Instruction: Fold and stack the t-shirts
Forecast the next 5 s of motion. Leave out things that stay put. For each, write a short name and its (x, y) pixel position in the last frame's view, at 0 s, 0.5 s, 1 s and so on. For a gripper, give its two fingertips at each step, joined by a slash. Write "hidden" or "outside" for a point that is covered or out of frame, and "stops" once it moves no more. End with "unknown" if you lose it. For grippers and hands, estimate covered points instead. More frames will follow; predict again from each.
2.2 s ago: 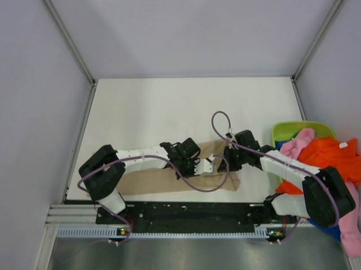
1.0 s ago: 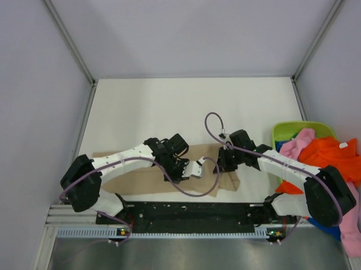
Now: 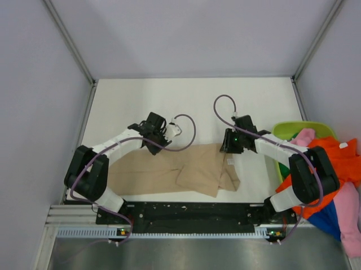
tan t-shirt: (169, 170) (169, 169) (169, 167) (168, 164) (168, 164) (166, 157) (164, 150) (167, 145) (173, 142) (181, 140) (189, 139)
robot's left gripper: (157, 148)/(159, 152) (150, 154)/(153, 157) (150, 152)/(153, 155) (150, 151)/(153, 155) (146, 152)/(150, 157) (117, 145)/(123, 148) (111, 148)/(116, 151) (102, 151)/(107, 154) (116, 150)/(121, 155) (144, 169)/(146, 174) (157, 176)/(156, 185)
robot's right gripper: (221, 150)/(227, 151) (224, 150)/(224, 150) (224, 139)/(224, 139) (222, 132)/(222, 132) (226, 131)/(230, 131) (217, 137)/(218, 137) (202, 99)/(204, 99) (225, 139)/(225, 139) (231, 89)/(232, 89) (203, 115)/(210, 110) (199, 153)/(201, 139)

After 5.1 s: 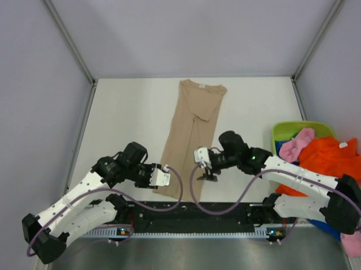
tan t-shirt: (191, 138) (191, 138) (192, 136) (194, 126) (195, 122) (195, 119) (195, 119) (195, 122) (192, 137) (190, 151) (188, 158)
robot's left gripper: (156, 176)/(155, 185) (155, 187)/(152, 195) (157, 189)/(157, 189) (163, 155)/(163, 155) (172, 124)/(172, 124) (174, 120)/(174, 121) (166, 100)/(170, 106) (168, 145)/(168, 154) (168, 146)/(168, 146) (157, 165)/(157, 165) (155, 153)/(155, 153)
robot's right gripper: (197, 177)/(195, 162) (200, 201)/(195, 192) (196, 199)/(196, 198) (200, 160)/(200, 159) (209, 129)/(209, 129) (212, 127)/(213, 126) (212, 129)/(219, 120) (206, 163)/(206, 152) (206, 154)/(206, 153) (204, 180)/(204, 179) (207, 164)/(207, 163)

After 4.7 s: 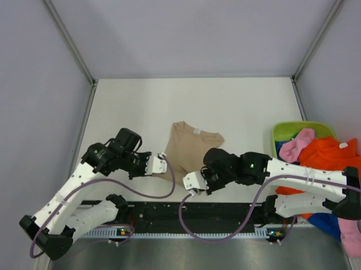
tan t-shirt: (189, 158) (188, 156) (188, 152) (188, 150) (187, 150) (176, 146) (161, 139) (130, 128) (113, 120) (112, 119) (113, 114)
robot's left gripper: (151, 173)/(151, 173) (164, 134)/(164, 134) (172, 123)/(172, 123) (168, 110)/(174, 118) (162, 124)/(171, 132) (162, 134)/(166, 136) (153, 133)/(153, 133) (105, 120)/(105, 120) (84, 108)/(92, 110) (106, 129)/(106, 130) (105, 141)/(105, 141)
robot's right gripper: (204, 184)/(203, 183) (214, 147)/(214, 146) (217, 139)/(217, 138) (221, 135)/(225, 133) (212, 143)/(221, 144) (204, 139)/(205, 139) (199, 131)/(213, 132) (209, 131)/(224, 128) (213, 131)/(229, 127) (216, 132)/(232, 126) (218, 132)/(235, 126)

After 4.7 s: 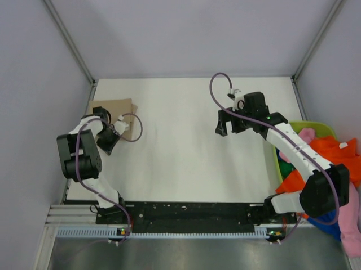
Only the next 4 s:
tan t-shirt: (112, 119) (114, 110) (115, 105) (113, 104) (113, 101) stops
robot's left gripper: (110, 154)/(110, 154) (102, 128)/(102, 128) (111, 127)/(111, 127) (124, 126)/(124, 126) (127, 119)/(128, 120) (128, 138)/(136, 145) (127, 147)/(143, 155) (123, 143)/(140, 150) (123, 143)/(140, 149)
robot's right gripper: (216, 131)/(233, 125) (219, 132)/(236, 126) (220, 131)/(237, 125) (220, 131)/(237, 125) (221, 131)/(238, 124) (227, 137)/(246, 132) (235, 142)/(254, 139) (237, 142)/(257, 141) (238, 142)/(257, 141)

